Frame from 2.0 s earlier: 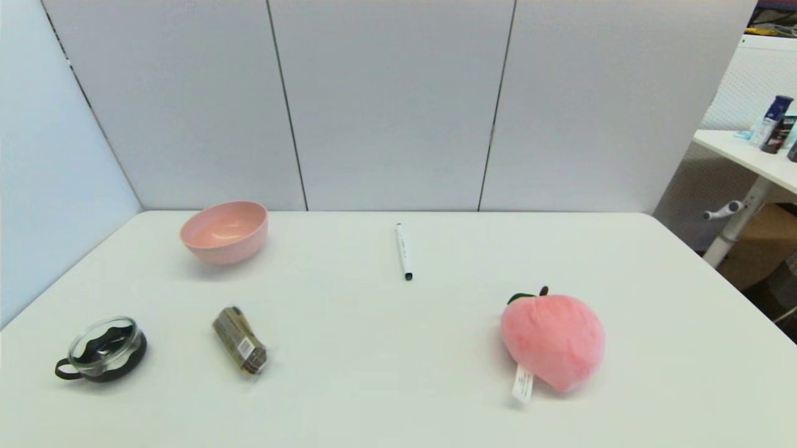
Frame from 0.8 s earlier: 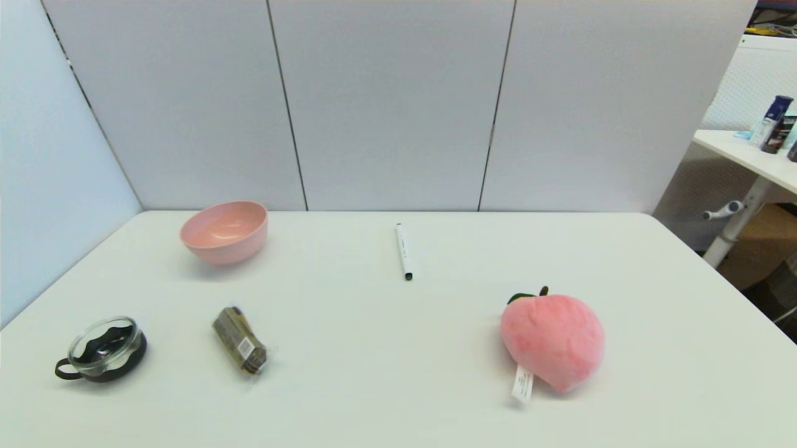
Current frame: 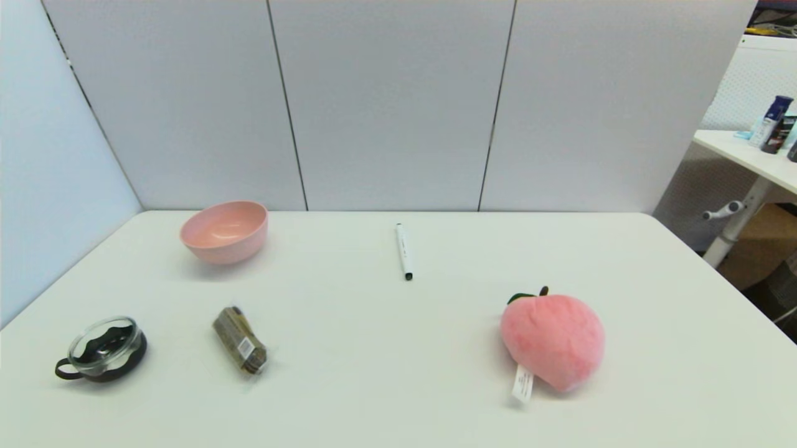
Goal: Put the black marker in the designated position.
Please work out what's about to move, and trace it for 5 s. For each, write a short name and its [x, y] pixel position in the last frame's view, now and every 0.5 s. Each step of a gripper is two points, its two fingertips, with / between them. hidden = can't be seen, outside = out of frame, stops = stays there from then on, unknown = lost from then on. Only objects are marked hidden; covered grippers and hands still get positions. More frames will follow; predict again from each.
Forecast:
white marker with black ends: [403, 251] [403, 251] [403, 251] [403, 251] [403, 251] [403, 251] hidden hidden hidden [358, 244] [351, 243]
robot's left gripper: outside outside/[6, 189] [255, 70]/[329, 104] [403, 193]/[468, 210] [357, 243]/[412, 237] [372, 235]/[423, 236] [378, 244]/[426, 250] [390, 243]/[421, 246] [401, 236]/[402, 236] [376, 186]/[377, 186] [329, 159]/[330, 159]

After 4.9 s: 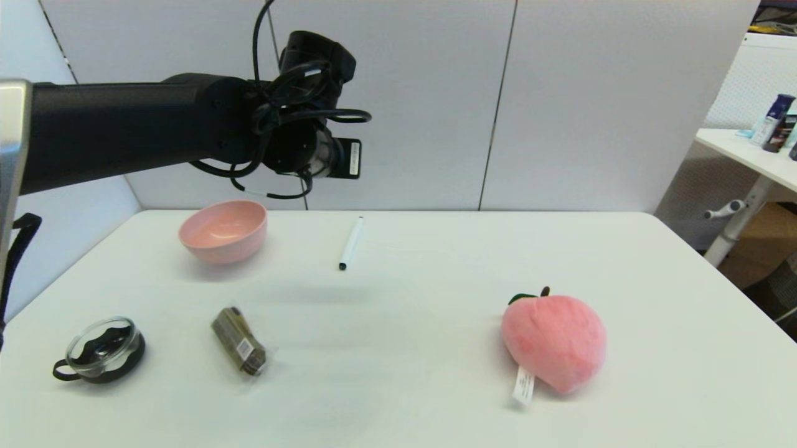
white marker with black ends: [351, 243] [351, 243] [351, 243] [351, 243] [351, 243] [351, 243] [351, 243] [352, 242] [344, 194] [254, 145] [209, 215]
robot's left gripper: [330, 161]/[331, 161] [311, 158]/[341, 162] [313, 183]/[358, 189] [307, 216]/[355, 224] [319, 222]/[366, 229] [322, 231]/[369, 238] [330, 237]/[364, 242] [346, 243]/[351, 244] [339, 198]/[344, 198] [227, 124]/[234, 127] [184, 213]/[185, 219]

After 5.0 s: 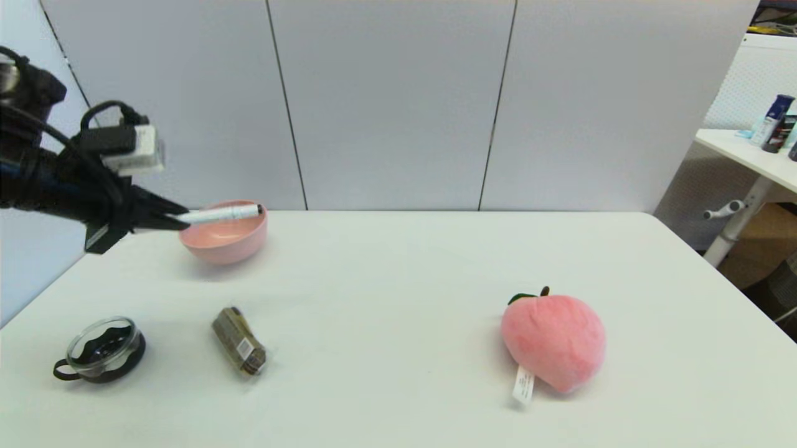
white marker with black ends: [209, 215] [187, 296] [202, 292] [207, 289] [212, 288] [211, 282] [212, 291] stops
olive-brown wrapped packet: [239, 341] [240, 340] [250, 329] stops
robot's left gripper: [184, 213]/[185, 219] [174, 295]/[170, 302] [188, 290]/[186, 296] [193, 288]/[191, 294] [199, 289]/[197, 294] [199, 286]/[197, 291] [198, 268]/[191, 293] [191, 238]/[183, 282] [128, 175]/[187, 206] [44, 262]/[132, 288] [5, 422]/outside

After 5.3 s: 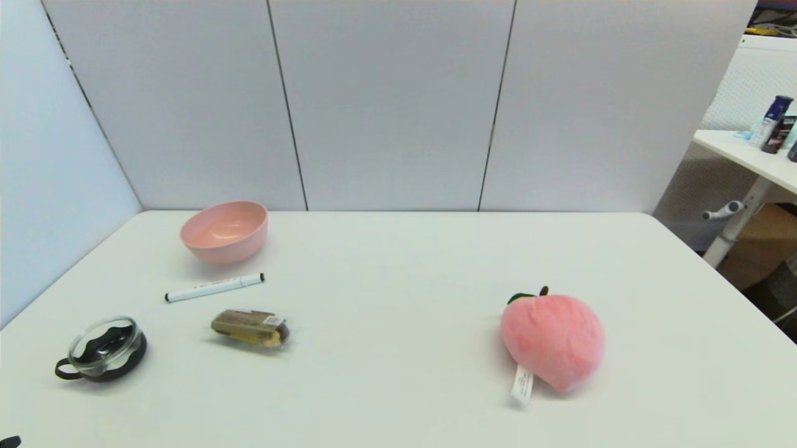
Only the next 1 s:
robot's left gripper: [17, 443]/outside outside outside

